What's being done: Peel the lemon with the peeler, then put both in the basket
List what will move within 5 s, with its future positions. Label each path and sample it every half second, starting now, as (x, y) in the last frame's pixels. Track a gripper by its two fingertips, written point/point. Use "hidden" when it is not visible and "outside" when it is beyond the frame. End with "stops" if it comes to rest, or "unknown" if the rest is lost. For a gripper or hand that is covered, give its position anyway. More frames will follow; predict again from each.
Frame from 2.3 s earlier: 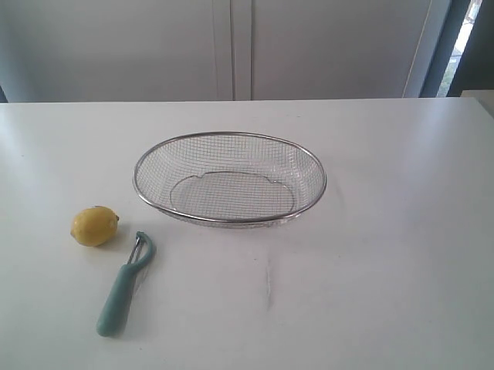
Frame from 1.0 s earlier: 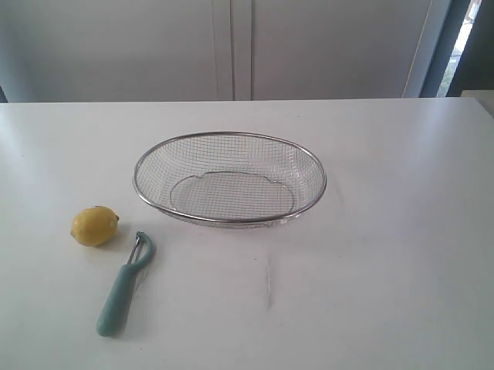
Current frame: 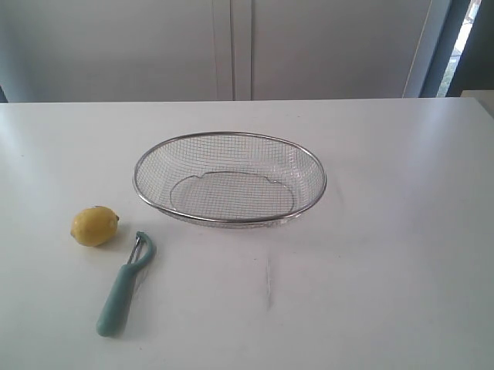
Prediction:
robot's right gripper: outside outside (436, 271)/(436, 271) (338, 258)/(338, 258) (235, 264)/(236, 264) (150, 278)/(150, 278) (100, 266)/(101, 266) (100, 275)/(102, 275) (106, 282)/(113, 281) (99, 271)/(132, 271) (93, 294)/(126, 295)

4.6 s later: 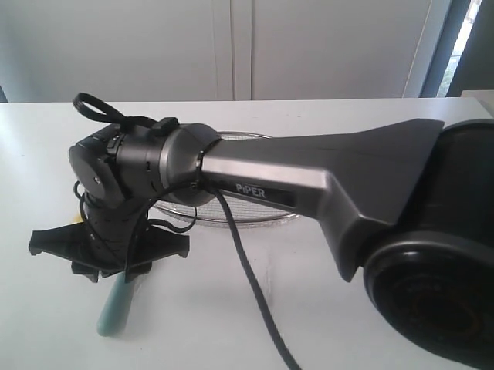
teal peeler: (126, 284) (126, 284) (126, 284) (126, 279) (149, 245) (172, 212) (212, 197) (255, 188) (299, 178) (309, 180) (308, 180)
robot's right gripper: (93, 275)/(126, 275) (95, 296)/(127, 297) (104, 299)/(126, 300) (108, 294)/(131, 294) (114, 265)/(141, 261) (141, 224)/(166, 218) (224, 207)/(246, 205) (286, 204)/(306, 203) (298, 192)/(317, 194) stops

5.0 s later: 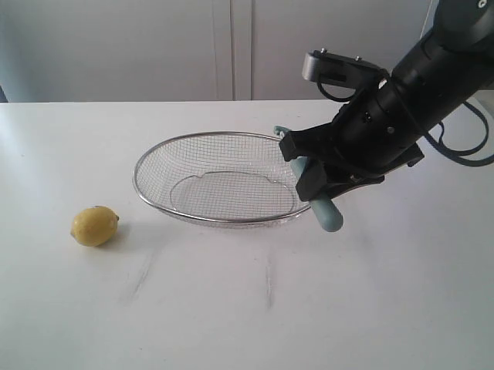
teal peeler: (308, 180) (308, 178) (307, 176) (306, 173) (305, 170) (304, 168) (303, 166) stops
robot's left gripper: outside outside outside outside outside outside outside (15, 216)/(18, 216) (62, 198)/(65, 198) (85, 205)/(87, 206) (80, 192)/(99, 211)
robot's right gripper: (298, 195)/(318, 195) (298, 194)/(317, 194) (298, 193)/(317, 193) (297, 188)/(315, 188) (296, 187)/(315, 187) (295, 185)/(314, 185) (293, 181)/(312, 182) stops

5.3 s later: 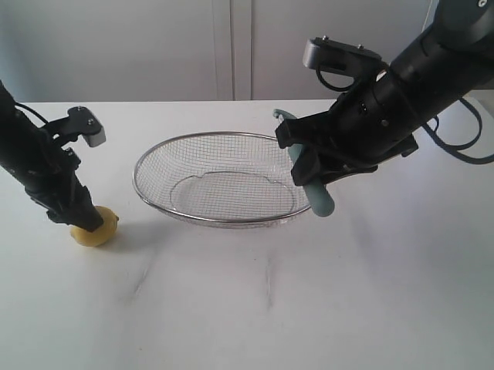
yellow lemon: (95, 226) (95, 226) (95, 226) (88, 210) (93, 188) (109, 163) (126, 138) (159, 103) stops
teal peeler: (303, 163) (303, 163) (303, 163) (304, 163) (304, 163) (303, 164) (303, 166) (295, 180) (247, 168) (199, 156) (197, 159)
robot's left gripper: (82, 203)/(102, 226) (94, 214)/(110, 239) (95, 217)/(111, 241) (88, 201)/(107, 224) (82, 182)/(102, 203) (121, 148)/(146, 154) (127, 132)/(154, 134) (160, 104)/(175, 113) (169, 96)/(178, 110) stops
robot's right gripper: (293, 179)/(312, 180) (293, 179)/(312, 180) (293, 179)/(312, 179) (294, 179)/(313, 179) (294, 177)/(313, 177) (294, 176)/(313, 176) (293, 183)/(311, 183) (288, 191)/(306, 192) (218, 186)/(235, 192) (183, 166)/(200, 176) (187, 119)/(205, 130)

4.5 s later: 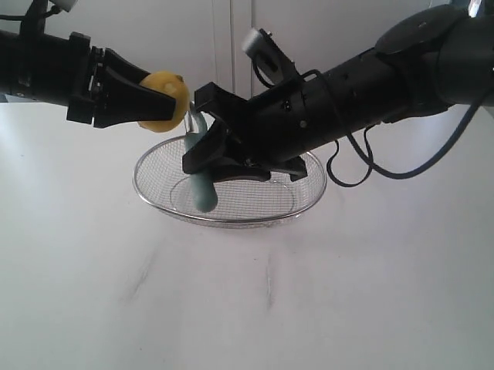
teal peeler: (199, 156) (197, 159) (196, 163) (194, 164) (191, 154) (198, 132) (205, 118) (211, 115) (212, 157) (212, 140) (212, 122)
robot's right gripper: (183, 166)/(200, 176) (187, 119)/(205, 130) (194, 151)/(212, 159) (173, 177)/(189, 187) (174, 165)/(190, 175) (182, 132)/(199, 143) (181, 106)/(199, 118) (202, 127)/(220, 136) (199, 167)/(216, 176) (185, 160)/(202, 170) (189, 123)/(206, 135)

